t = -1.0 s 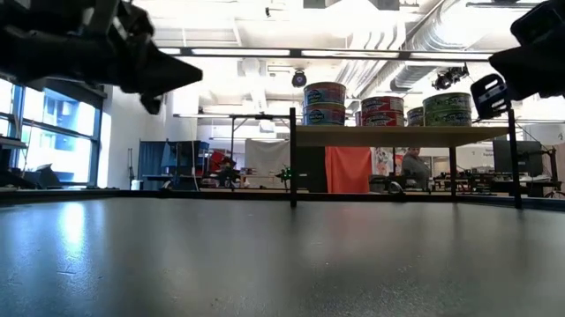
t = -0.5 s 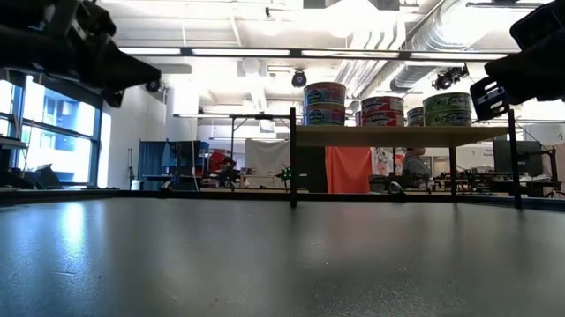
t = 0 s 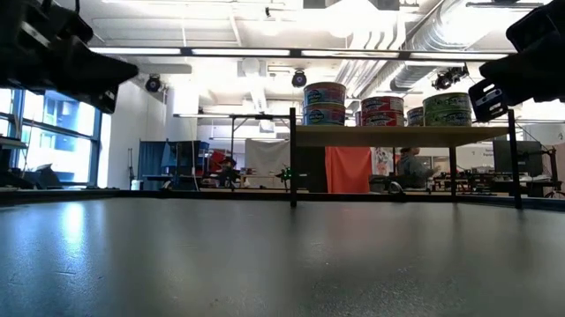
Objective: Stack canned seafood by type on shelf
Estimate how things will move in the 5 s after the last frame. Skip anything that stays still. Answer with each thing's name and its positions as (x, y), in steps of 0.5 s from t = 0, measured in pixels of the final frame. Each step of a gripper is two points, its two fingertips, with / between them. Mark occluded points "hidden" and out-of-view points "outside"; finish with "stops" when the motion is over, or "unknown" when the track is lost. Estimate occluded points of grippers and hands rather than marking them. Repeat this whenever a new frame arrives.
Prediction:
right gripper: (480, 70)/(481, 67) (478, 55)/(479, 51) (458, 73)/(460, 70) stops

